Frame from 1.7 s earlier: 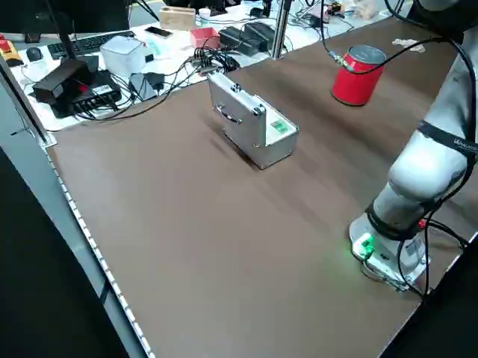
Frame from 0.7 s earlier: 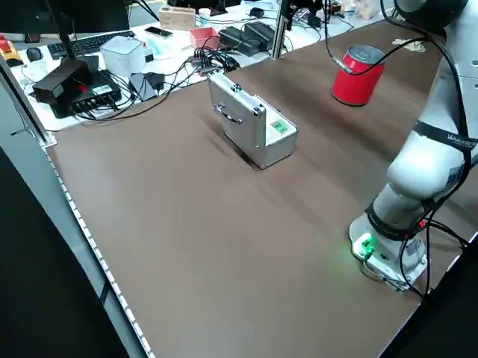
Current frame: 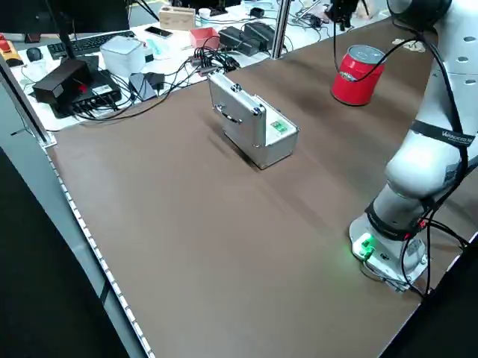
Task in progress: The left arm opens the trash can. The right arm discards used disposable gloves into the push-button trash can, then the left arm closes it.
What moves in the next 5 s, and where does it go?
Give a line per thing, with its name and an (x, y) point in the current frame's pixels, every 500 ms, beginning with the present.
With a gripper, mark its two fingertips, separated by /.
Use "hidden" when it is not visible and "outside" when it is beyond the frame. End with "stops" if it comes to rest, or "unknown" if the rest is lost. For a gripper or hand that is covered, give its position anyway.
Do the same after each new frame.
left gripper: (342, 30)/(348, 28) (361, 34)/(365, 32) (379, 38)/(382, 37) (378, 44)/(381, 43) (375, 51)/(378, 50) (373, 50)/(376, 50) (373, 48)/(376, 47) (371, 46)/(374, 45) (364, 36)/(367, 36) (360, 31)/(363, 31) outside
right gripper: outside outside outside outside (397, 48)/(418, 45) (400, 47)/(416, 44) (403, 45)/(413, 43) (406, 43)/(411, 42) (405, 31)/(409, 30) (401, 25)/(404, 24) (392, 26)/(396, 25)

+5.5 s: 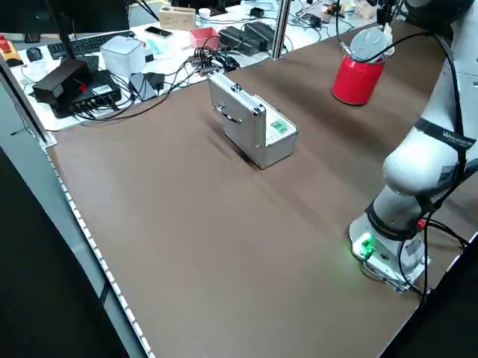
white disposable gloves: (387, 40) (384, 43) (382, 46) (379, 49) hidden hidden hidden hidden hidden hidden hidden
left gripper: outside outside outside outside outside outside outside outside outside (347, 23)/(350, 22) (361, 28)/(364, 28)
right gripper: (383, 26)/(388, 25) (379, 30)/(383, 30) (374, 35)/(379, 35) (370, 39)/(375, 40) (367, 38)/(377, 40) (363, 36)/(380, 40) (364, 32)/(382, 37) (371, 23)/(385, 27) (376, 18)/(387, 22) outside outside

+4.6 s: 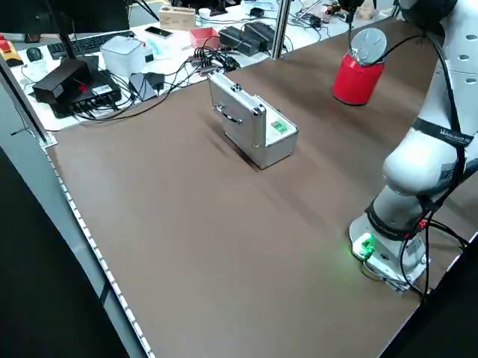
left gripper: (347, 23)/(350, 22) (364, 30)/(367, 29) (373, 30)/(376, 29) (376, 32)/(379, 31) (377, 37)/(380, 37) (377, 42)/(380, 42) (376, 47)/(379, 47) (375, 51)/(378, 50) (375, 53)/(378, 52) stops

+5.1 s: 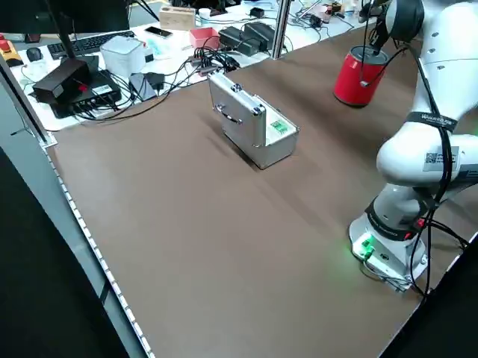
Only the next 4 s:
left gripper: (374, 55)/(377, 54) (374, 55)/(377, 54) (374, 55)/(377, 54) (373, 54)/(376, 53) (359, 44)/(366, 42) (346, 35)/(357, 31) (328, 26)/(343, 20) (300, 18)/(319, 13) (283, 14)/(304, 8)

